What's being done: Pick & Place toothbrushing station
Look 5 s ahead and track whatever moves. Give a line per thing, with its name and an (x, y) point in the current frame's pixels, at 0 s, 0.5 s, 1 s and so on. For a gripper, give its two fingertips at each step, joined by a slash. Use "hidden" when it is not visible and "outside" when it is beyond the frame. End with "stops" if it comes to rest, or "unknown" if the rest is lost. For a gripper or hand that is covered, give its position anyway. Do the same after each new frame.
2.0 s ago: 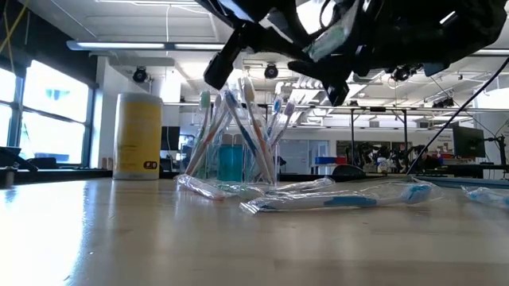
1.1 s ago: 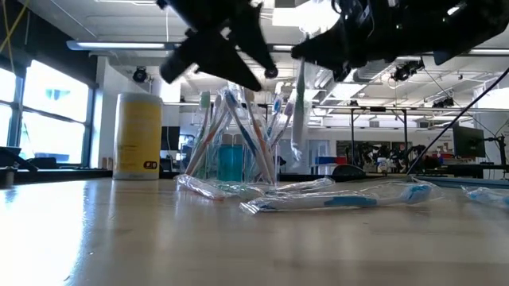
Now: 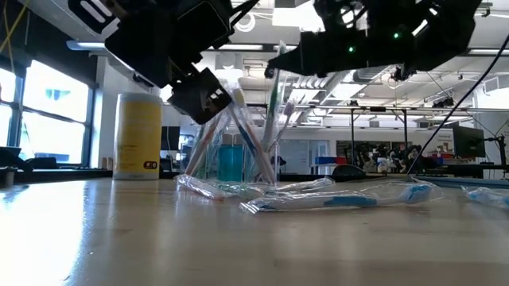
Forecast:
green wrapped toothbrush: (273, 102) (271, 119) (270, 128) stops
dark blue wrapped toothbrush: hidden hidden hidden hidden hidden hidden hidden hidden (195, 45) (233, 27) (255, 26)
robot's left gripper: (195, 112)/(165, 84) (188, 119)/(154, 87) (165, 144)/(150, 133) (60, 100)/(71, 99) outside outside outside outside (148, 95)/(148, 95) (230, 32)/(230, 32) (256, 37)/(256, 37)
robot's right gripper: (271, 64)/(271, 64) (261, 104)/(262, 104) (262, 109)/(270, 108) (272, 93)/(288, 84) (292, 76)/(311, 63) (292, 56)/(312, 44) (292, 54)/(312, 42) (289, 56)/(308, 43) (270, 44)/(284, 42) (260, 0)/(269, 13) outside

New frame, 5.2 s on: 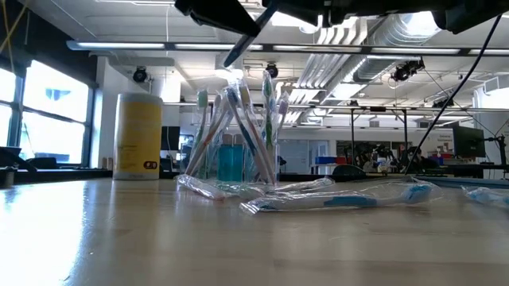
green wrapped toothbrush: (270, 126) (270, 126) (270, 126) (266, 127) (274, 126) (285, 127) stops
dark blue wrapped toothbrush: (258, 25) (260, 25) (303, 67) (285, 106) (281, 124) (285, 132) (287, 132) (289, 130) stops
clear toothbrush holder: (231, 159) (231, 159) (231, 159) (231, 159) (234, 160) (245, 161) stops
robot's left gripper: (258, 34)/(258, 33) (256, 37)/(256, 36) (240, 51)/(240, 57) (236, 54)/(237, 61) (235, 56)/(235, 62) (232, 61)/(231, 67) (223, 69)/(221, 75) (199, 92)/(197, 99) (187, 126)/(181, 133) (176, 155)/(190, 144) (172, 176)/(199, 165)
robot's right gripper: outside/(264, 0) outside (300, 44)/(300, 44) (282, 84)/(283, 85) (276, 118)/(276, 118) (285, 136)/(286, 136) (286, 138)/(289, 138) (285, 115)/(294, 117) (302, 75)/(308, 84) (304, 68)/(308, 79) (308, 69)/(310, 81)

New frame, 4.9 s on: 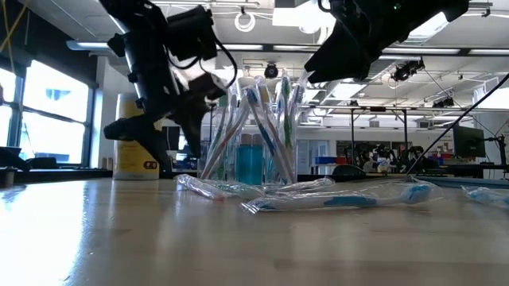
red wrapped toothbrush: (201, 188) (201, 188) (199, 188) (173, 187) (156, 178) (171, 134) (187, 89) (202, 70) (217, 88) (212, 109) (216, 135)
light green wrapped toothbrush: (243, 190) (243, 190) (243, 190) (243, 190) (243, 190) (247, 191) (251, 191) stops
robot's left gripper: (168, 169)/(194, 158) (175, 196)/(205, 185) (151, 201)/(183, 195) (141, 211)/(173, 207) (129, 214)/(132, 214) (125, 171)/(125, 170) (170, 84)/(170, 83) (217, 64)/(217, 64) (221, 79)/(221, 79) (215, 99)/(215, 99) (220, 130)/(220, 130)
robot's right gripper: (305, 69)/(309, 80) (330, 81)/(327, 91) (349, 93)/(342, 102) (364, 91)/(352, 101) (368, 91)/(355, 101) (365, 93)/(355, 103) (355, 77)/(346, 90) (333, 63)/(330, 78) (324, 71)/(323, 84) stops

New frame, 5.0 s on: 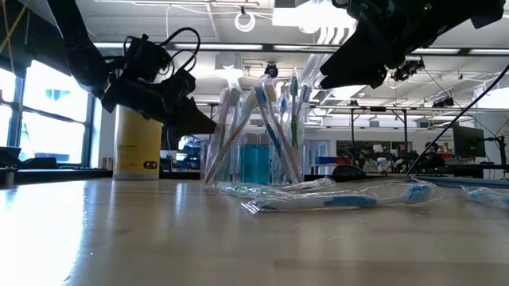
light green wrapped toothbrush: (254, 191) (254, 191) (254, 191) (254, 191) (254, 191) (254, 191) (254, 191) (254, 191) (255, 191) (253, 134) (250, 77)
robot's left gripper: (220, 130)/(220, 130) (221, 132)/(221, 130) (222, 116)/(223, 109) (216, 94)/(214, 87) (213, 60)/(210, 57) (221, 53)/(205, 52) (250, 137)/(226, 145) (254, 163)/(232, 169) (250, 189)/(229, 194) (228, 192)/(228, 192) (233, 34)/(232, 34)
robot's right gripper: (321, 73)/(321, 85) (322, 73)/(322, 85) (322, 74)/(322, 86) (326, 74)/(324, 87) (326, 74)/(324, 87) (325, 77)/(323, 89) (324, 80)/(323, 92) (324, 80)/(324, 92) (323, 79)/(323, 91) (325, 77)/(324, 90) (330, 83)/(328, 94)

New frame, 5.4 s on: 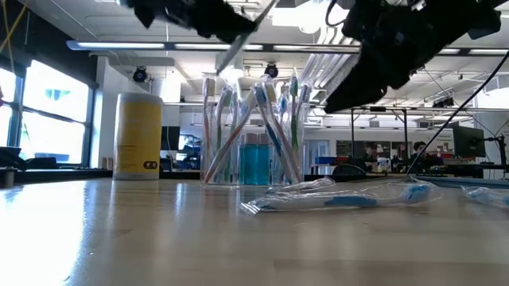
light green wrapped toothbrush: (248, 31) (241, 53) (234, 75) (229, 97) (226, 114) (224, 126) stops
robot's left gripper: (256, 27)/(256, 27) (232, 48)/(232, 48) (234, 72)/(234, 72) (237, 96)/(237, 96) (229, 106)/(229, 106) (229, 123)/(229, 121) (227, 136)/(226, 135) (226, 137)/(225, 135) (227, 139)/(225, 132) (229, 117)/(227, 110) (222, 57)/(219, 50)
robot's right gripper: (328, 100)/(325, 109) (325, 105)/(322, 112) (320, 96)/(317, 105) (320, 96)/(317, 105) (320, 96)/(317, 105) (318, 93)/(315, 102) (318, 93)/(315, 102) (318, 93)/(315, 102) (318, 93)/(315, 102) (319, 94)/(316, 103) (356, 97)/(342, 106)

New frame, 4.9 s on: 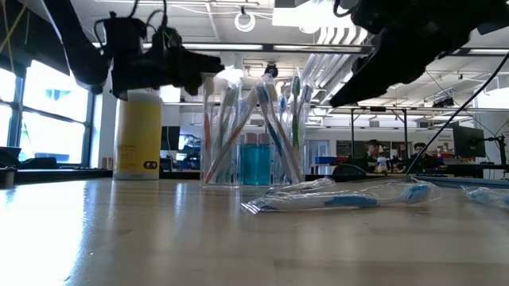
light blue wrapped toothbrush: (341, 198) (341, 198) (341, 198) (340, 183) (318, 116) (278, 47) (264, 40) (265, 36) (265, 37) stops
robot's left gripper: (225, 69)/(222, 62) (224, 42)/(217, 33) (222, 19)/(210, 7) (222, 20)/(210, 7) (225, 17)/outside (241, 35)/(235, 9) (266, 47)/(262, 20) (279, 46)/(274, 22) (279, 39)/(278, 37) (279, 38)/(279, 35) (270, 36)/(270, 35)
robot's right gripper: (340, 96)/(332, 104) (391, 159)/(369, 163) (397, 200)/(373, 207) (380, 202)/(379, 202) (347, 112)/(347, 112) (309, 47)/(309, 47) (293, 36)/(293, 36) (293, 41)/(293, 41) (291, 5)/(291, 5) outside outside

